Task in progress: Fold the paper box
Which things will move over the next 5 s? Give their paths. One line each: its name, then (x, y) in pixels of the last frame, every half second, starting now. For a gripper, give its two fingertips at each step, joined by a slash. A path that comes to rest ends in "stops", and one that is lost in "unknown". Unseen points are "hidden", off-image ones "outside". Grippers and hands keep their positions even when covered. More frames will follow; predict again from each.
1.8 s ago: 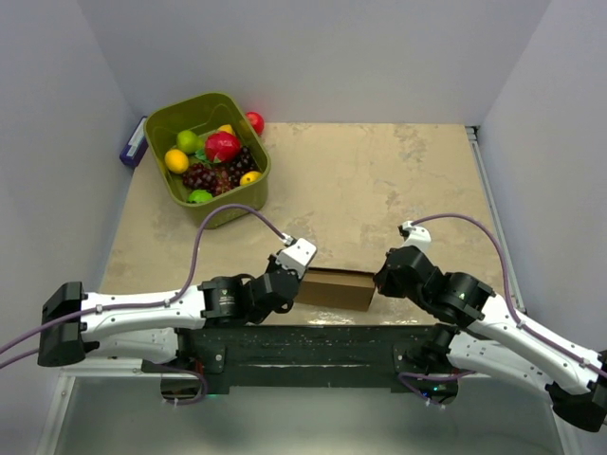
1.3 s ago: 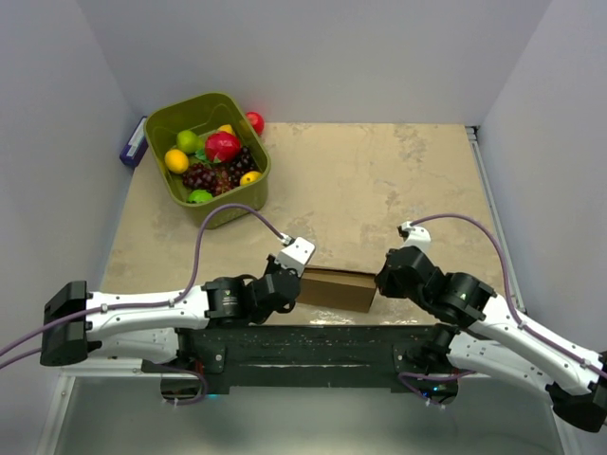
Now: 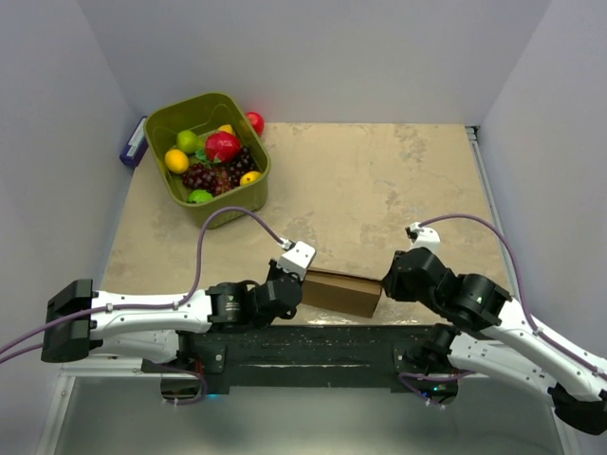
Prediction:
robot's left gripper: (299, 272)/(299, 272) (297, 271)/(297, 271) (297, 271)/(297, 271) (292, 268)/(292, 268) (292, 265)/(292, 265) (295, 267)/(295, 267) (300, 269)/(300, 269) (301, 270)/(301, 270) (304, 271)/(304, 271) (298, 272)/(308, 279) (291, 246)/(309, 256)
robot's right gripper: (382, 281)/(387, 281) (381, 280)/(381, 280) (379, 286)/(379, 286) (368, 276)/(384, 278) (367, 265)/(381, 266) (350, 279)/(371, 275) (321, 301)/(344, 286) (322, 302)/(345, 286) (335, 295)/(348, 289) stops

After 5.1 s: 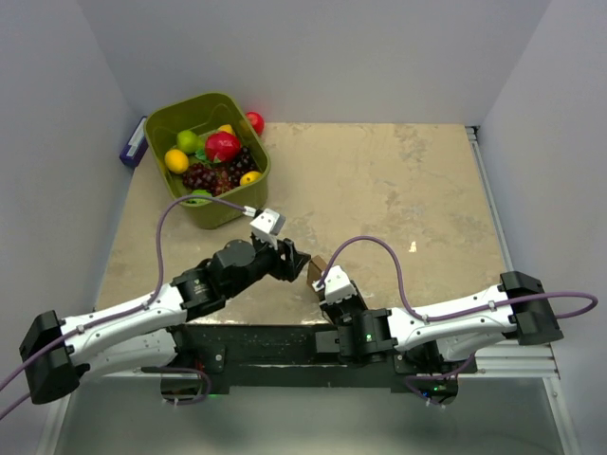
robot's left gripper: (292, 245)/(310, 255) (303, 242)/(319, 252) (309, 254)/(318, 260) stops
robot's right gripper: (338, 292)/(347, 288) (338, 292)/(347, 288) (337, 293)/(348, 288) (326, 302)/(354, 290) (331, 284)/(351, 280) (368, 312)/(375, 311) (371, 318)/(379, 317) (363, 317)/(372, 316) (362, 321)/(370, 319) (352, 322)/(376, 317) (331, 301)/(360, 292)

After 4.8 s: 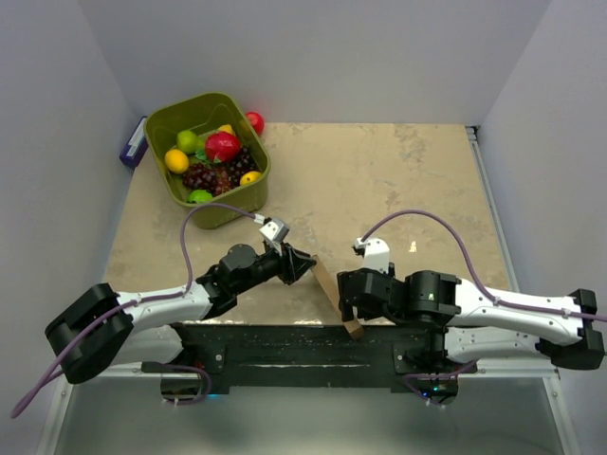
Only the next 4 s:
brown paper box: (337, 298) (337, 298) (337, 296) (343, 287) (352, 248) (340, 234) stops
robot's left gripper: (309, 257)/(315, 261) (310, 257)/(315, 261) (305, 251)/(320, 262) (285, 241)/(309, 254) (240, 218)/(272, 227) (218, 217)/(253, 225) (217, 217)/(251, 225) (198, 207)/(232, 210) (201, 202)/(233, 206)
robot's right gripper: (341, 304)/(370, 297) (327, 298)/(352, 288) (330, 291)/(341, 286) (339, 280)/(350, 275) (342, 243)/(353, 238) (319, 235)/(333, 226) (296, 245)/(324, 229) (346, 218)/(376, 215) (385, 197)/(418, 197)

